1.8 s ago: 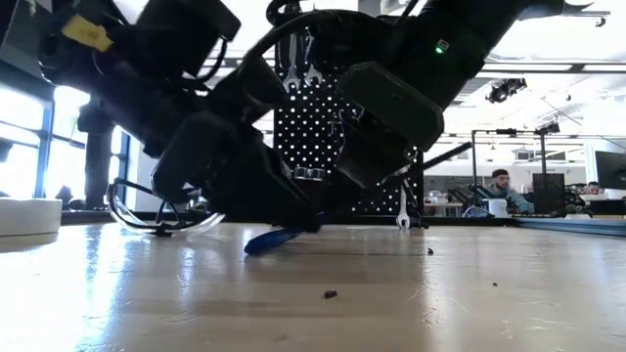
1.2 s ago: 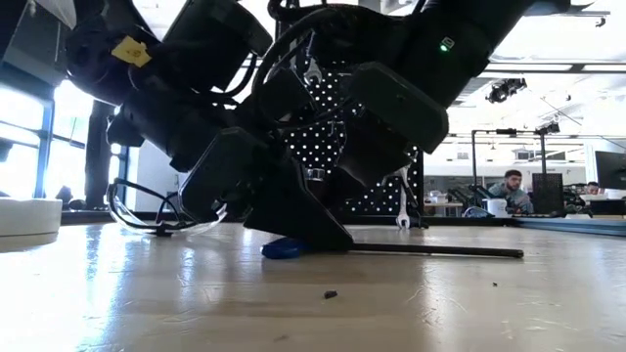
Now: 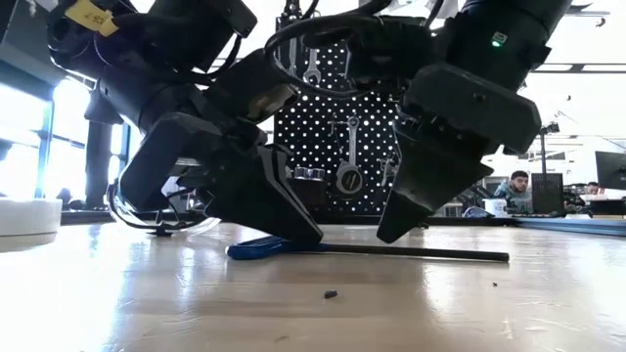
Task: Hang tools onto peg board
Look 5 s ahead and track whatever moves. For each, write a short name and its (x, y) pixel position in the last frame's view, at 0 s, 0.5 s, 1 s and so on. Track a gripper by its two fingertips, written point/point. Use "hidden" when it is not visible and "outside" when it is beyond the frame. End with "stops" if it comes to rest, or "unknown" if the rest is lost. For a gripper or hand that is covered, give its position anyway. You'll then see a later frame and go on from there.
blue-handled hex key: (360, 249) (357, 249) (347, 249) (340, 246) (338, 245) (337, 245) (337, 244) (316, 236) (311, 235) (320, 238) (329, 242)
left gripper: (314, 248)/(322, 238) (299, 245)/(314, 233) (289, 251)/(306, 240) (299, 248)/(312, 237) (305, 250)/(316, 240) stops
right gripper: (388, 243)/(378, 236) (369, 256)/(359, 250) (359, 257)/(349, 251) (323, 221)/(314, 215) (355, 229)/(346, 224) (364, 240)/(355, 235) (363, 249)/(354, 244) (355, 214)/(346, 209) (356, 207)/(347, 201) (363, 225)/(354, 219) (371, 242)/(362, 236)

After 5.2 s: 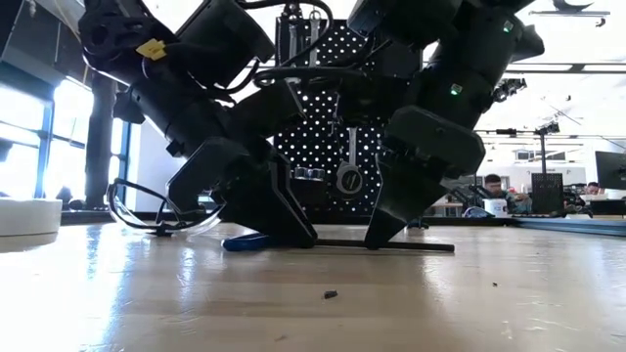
blue-handled hex key: (333, 243) (317, 233) (301, 222) (290, 218) (278, 208) (278, 180) (294, 150) (297, 140) (296, 136) (295, 132) (295, 129)
left gripper: (307, 247)/(316, 241) (307, 248)/(315, 241) (306, 248)/(314, 241) (296, 248)/(305, 242) (269, 236)/(279, 230) (261, 204)/(270, 200) (274, 171)/(283, 168) (277, 162)/(286, 158) (275, 159)/(284, 155) stops
right gripper: (374, 249)/(365, 243) (363, 223)/(354, 217) (352, 197)/(343, 191) (370, 174)/(361, 168) (400, 150)/(391, 143) (448, 69)/(439, 62) (357, 93)/(349, 86) (322, 119)/(313, 112) (309, 137)/(301, 130) (298, 143)/(290, 136) (300, 135)/(291, 127)

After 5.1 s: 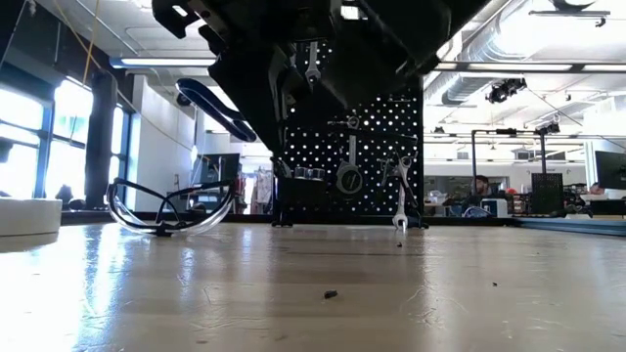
blue-handled hex key: (295, 129) (295, 133) (295, 132) (308, 119) (317, 106) (324, 96) (319, 96) (315, 96) (326, 88) (353, 64) (383, 19)
left gripper: (275, 155)/(284, 152) (277, 158)/(286, 154) (277, 159)/(286, 155) (290, 148)/(297, 143) (298, 137)/(307, 131) (304, 128)/(314, 122) (300, 129)/(310, 123) (295, 131)/(306, 123) (293, 98)/(307, 92) (292, 57)/(311, 53) outside
right gripper: (301, 133)/(292, 125) (304, 145)/(295, 137) (304, 146)/(295, 138) (307, 146)/(298, 138) (314, 149)/(304, 141) (318, 151)/(308, 143) (313, 147)/(303, 139) (307, 143)/(298, 135) (320, 137)/(311, 130) (347, 117)/(339, 110) (375, 74)/(366, 67)

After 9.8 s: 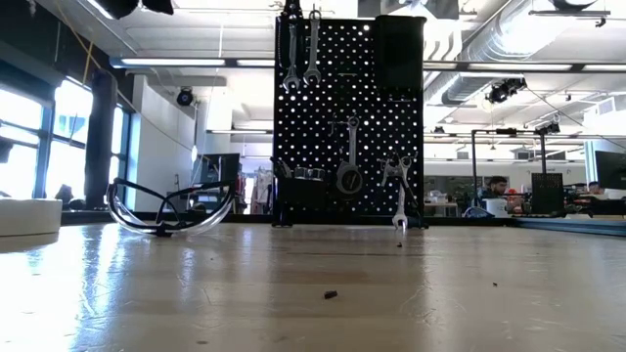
right gripper: outside outside outside outside outside outside outside outside (429, 68)/(416, 54) (442, 98)/(425, 108) (414, 80)/(399, 94)

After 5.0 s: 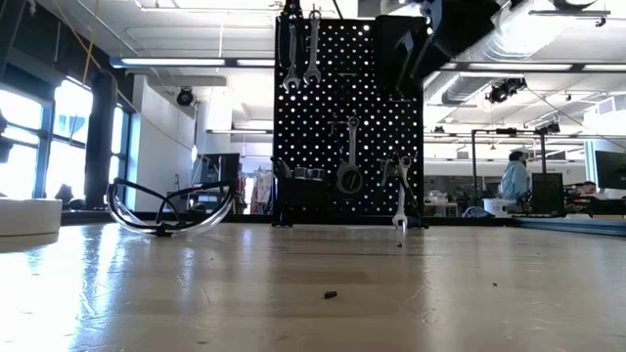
blue-handled hex key: (336, 5) (336, 5) (339, 6) (339, 6) (336, 14) (345, 102) (360, 147) (378, 182) (388, 204) stops
left gripper: outside outside outside outside outside outside outside outside (309, 66)/(318, 62) (319, 115)/(327, 110) (329, 163)/(336, 158)
right gripper: (414, 80)/(399, 94) outside outside outside outside outside outside outside (421, 135)/(410, 129) (407, 168)/(397, 161) (393, 202)/(385, 194)

